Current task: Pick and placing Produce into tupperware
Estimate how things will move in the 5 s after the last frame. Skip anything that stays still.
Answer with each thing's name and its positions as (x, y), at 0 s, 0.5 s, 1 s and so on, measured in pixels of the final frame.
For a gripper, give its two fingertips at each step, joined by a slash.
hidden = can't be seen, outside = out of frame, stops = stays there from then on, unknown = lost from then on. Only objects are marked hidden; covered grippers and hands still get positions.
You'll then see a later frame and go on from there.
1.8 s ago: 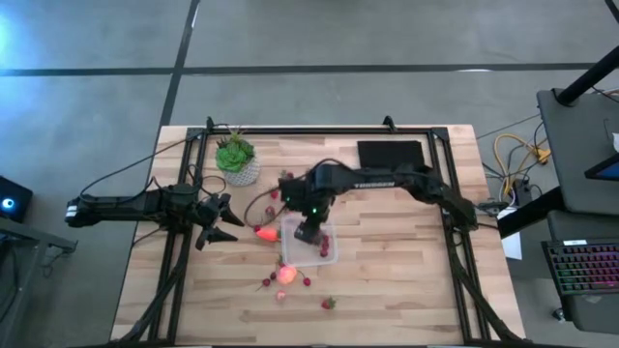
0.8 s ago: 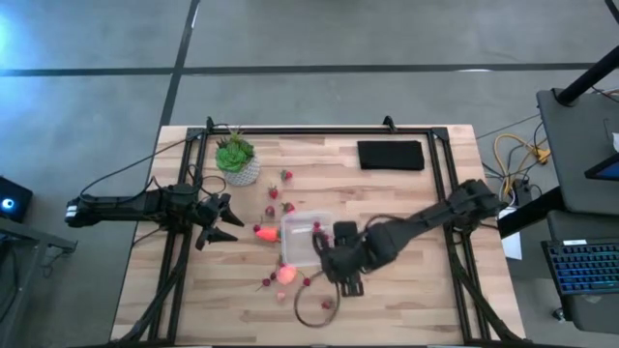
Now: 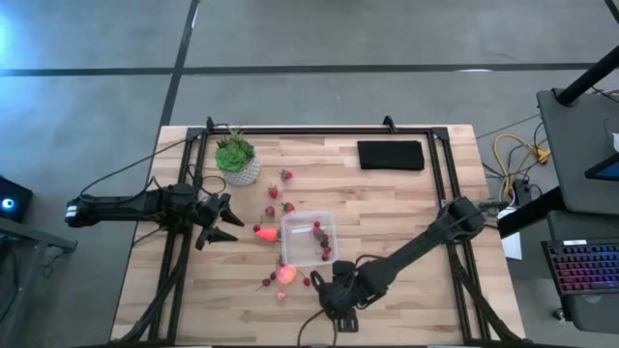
robot's right gripper: (333, 308)/(332, 292) (330, 307)/(329, 292) (328, 309)/(327, 293) (322, 307)/(321, 291) (323, 302)/(323, 287) (322, 301)/(324, 287) (315, 295)/(316, 285) (304, 252)/(308, 243) (303, 253)/(308, 238) (311, 283)/(314, 264) (309, 294)/(316, 279)

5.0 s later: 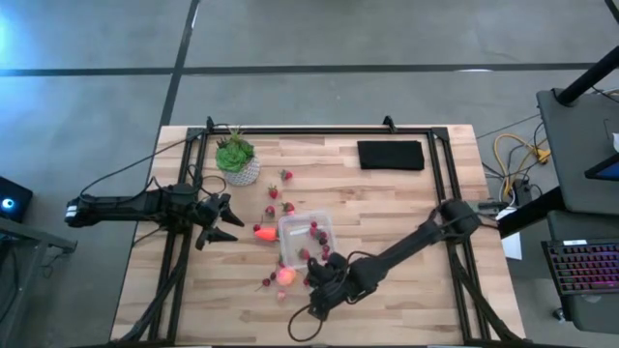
clear plastic container: (308, 239) (306, 238) (310, 230) stops
red strawberry: (304, 254) (302, 253) (301, 244) (304, 240) stops
robot's right gripper: (309, 294)/(316, 279) (308, 291)/(314, 277) (300, 292)/(308, 280) (299, 293)/(306, 279) (312, 293)/(317, 277) (301, 291)/(313, 280) (300, 296)/(311, 285) (295, 283)/(307, 274) (297, 287)/(308, 277) (298, 290)/(310, 280) (296, 282)/(308, 273)

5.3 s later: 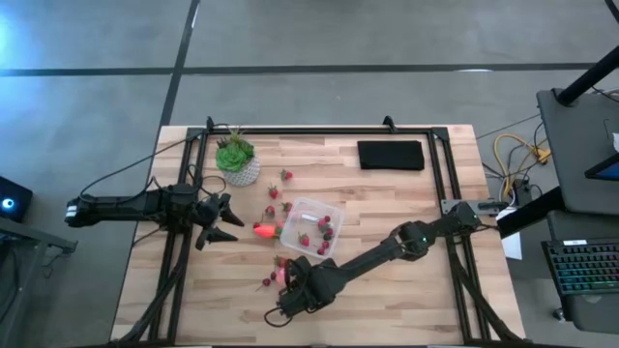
robot's right gripper: (299, 281)/(306, 276) (298, 279)/(303, 277) (295, 266)/(300, 264) (301, 232)/(307, 229) (280, 250)/(293, 240) (285, 291)/(295, 279) (283, 289)/(294, 272) (283, 285)/(293, 264) (277, 285)/(290, 265) stops

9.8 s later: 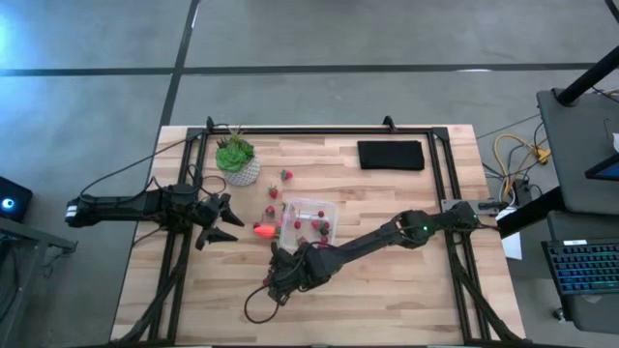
robot's right gripper: (279, 279)/(287, 266) (279, 282)/(291, 266) (278, 276)/(289, 263) (275, 277)/(284, 265) (281, 250)/(293, 241) (297, 231)/(312, 220) (295, 230)/(312, 217) (293, 234)/(312, 224) stops

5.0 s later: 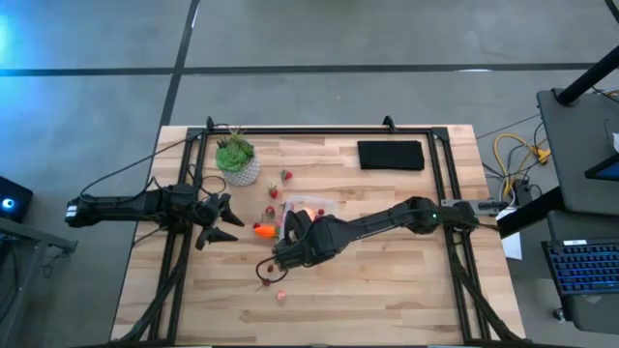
robot's right gripper: (290, 237)/(310, 227) (288, 221)/(308, 212) (273, 199)/(289, 188) (281, 224)/(296, 211) (282, 255)/(299, 242) (289, 274)/(306, 262) (295, 285)/(312, 273) (272, 272)/(285, 254) (249, 281)/(253, 259) (235, 283)/(231, 261) (265, 272)/(262, 256)

